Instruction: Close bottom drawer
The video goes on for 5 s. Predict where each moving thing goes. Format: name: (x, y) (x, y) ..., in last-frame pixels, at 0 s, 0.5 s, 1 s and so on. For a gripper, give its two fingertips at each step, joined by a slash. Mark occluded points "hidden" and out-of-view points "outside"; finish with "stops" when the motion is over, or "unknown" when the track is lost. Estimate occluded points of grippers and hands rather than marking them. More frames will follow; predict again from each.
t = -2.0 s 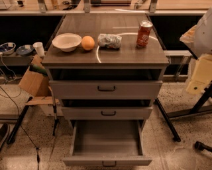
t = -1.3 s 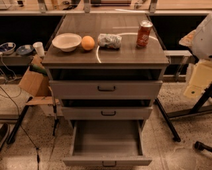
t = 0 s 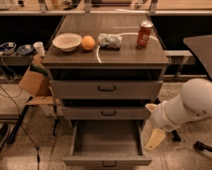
robot gripper with yellow fingers: (145, 106)/(146, 149) (131, 128)/(128, 167) (124, 137)/(119, 169) (123, 139)/(117, 169) (122, 141)/(115, 169) (124, 144)/(114, 169) (129, 150)/(116, 169) (128, 160)/(119, 169) (124, 168)/(121, 169) (120, 168)/(119, 169) (118, 165)/(117, 168)

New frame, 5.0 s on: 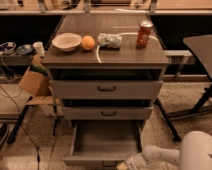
grey drawer with black handle: (108, 143) (107, 142) (107, 141) (107, 140) (107, 139) (107, 138) (107, 136) (107, 135) (107, 133) (107, 132) (107, 130)
robot gripper with yellow fingers: (118, 165)/(117, 168) (118, 164)/(117, 167) (119, 162)/(118, 165) (119, 160)/(118, 163) (118, 157)/(117, 160) (119, 154)/(118, 157) (121, 151)/(120, 153) (120, 148)/(119, 151) (120, 145)/(119, 147) (120, 144)/(119, 147) (121, 142)/(120, 144)

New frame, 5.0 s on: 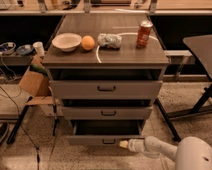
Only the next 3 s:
grey drawer with black handle: (107, 130) (107, 129) (107, 128) (107, 126) (107, 124) stops
robot gripper with yellow fingers: (121, 142)/(120, 144) (120, 139)/(119, 141) (120, 136)/(119, 138) (118, 132)/(117, 134) (116, 127)/(115, 129) (117, 128)/(116, 130) (118, 131)/(117, 134)

